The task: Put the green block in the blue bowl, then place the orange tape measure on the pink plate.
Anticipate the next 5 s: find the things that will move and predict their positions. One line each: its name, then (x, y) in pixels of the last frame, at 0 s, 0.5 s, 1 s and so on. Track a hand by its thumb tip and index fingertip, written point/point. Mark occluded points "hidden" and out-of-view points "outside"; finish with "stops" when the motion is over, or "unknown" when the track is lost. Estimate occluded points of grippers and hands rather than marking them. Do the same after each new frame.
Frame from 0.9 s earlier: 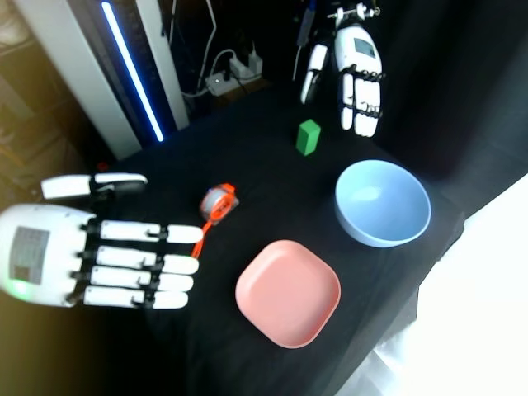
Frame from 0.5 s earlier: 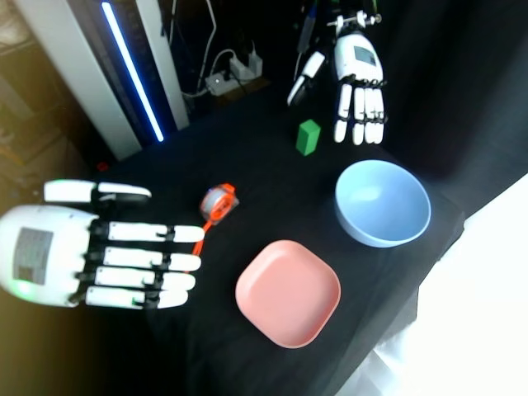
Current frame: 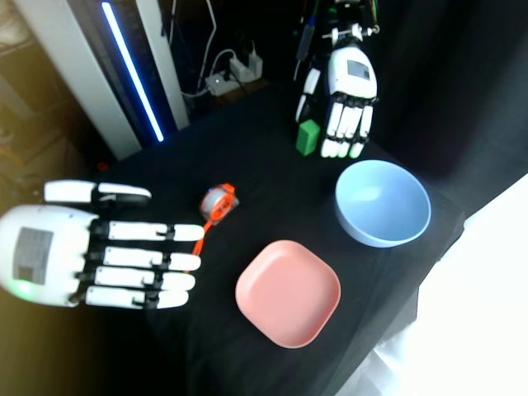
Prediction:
green block: (308, 137) (308, 137) (313, 138) (314, 137) (326, 128) (378, 157) (378, 197) (373, 214) (369, 215) stops
left robot hand: (149, 196)/(203, 233) (150, 198)/(203, 235) (151, 200)/(203, 236) (151, 201)/(202, 237) (154, 203)/(204, 239) (156, 206)/(206, 241) (158, 206)/(207, 242) (159, 198)/(212, 233) (163, 179)/(224, 206) (184, 171)/(249, 188) (202, 177)/(262, 191)
right robot hand: (298, 120)/(325, 155) (296, 125)/(323, 159) (312, 123)/(320, 157) (316, 120)/(319, 149) (325, 106)/(333, 132) (369, 132)/(395, 163) (361, 173)/(398, 206) (346, 155)/(400, 177) (325, 107)/(386, 113) (310, 97)/(367, 105) (306, 102)/(362, 115)

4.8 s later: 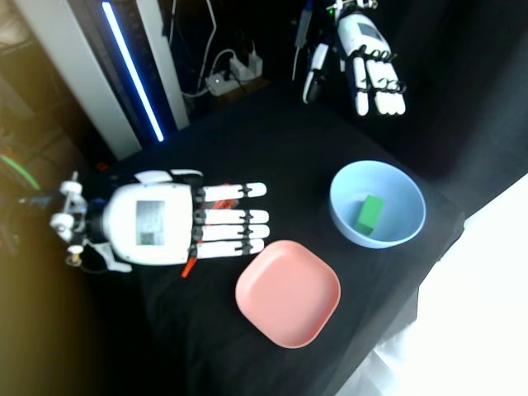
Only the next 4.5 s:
orange tape measure: (219, 205) (219, 201) (219, 197) (219, 194) (278, 207) (276, 279) (290, 264) (288, 265) stops
left robot hand: (202, 176)/(266, 189) (202, 180)/(255, 194) (202, 185)/(245, 199) (202, 189)/(235, 205) (258, 211)/(302, 233) (258, 274)/(297, 311) (276, 237)/(349, 298) (219, 197)/(263, 251) (162, 158)/(178, 204) (105, 118)/(92, 157)
right robot hand: (306, 101)/(362, 114) (305, 103)/(361, 117) (303, 105)/(359, 120) (302, 107)/(357, 124) (298, 103)/(356, 123) (297, 101)/(357, 120) (294, 101)/(352, 122) (295, 84)/(358, 101) (296, 67)/(364, 79) (297, 49)/(370, 58)

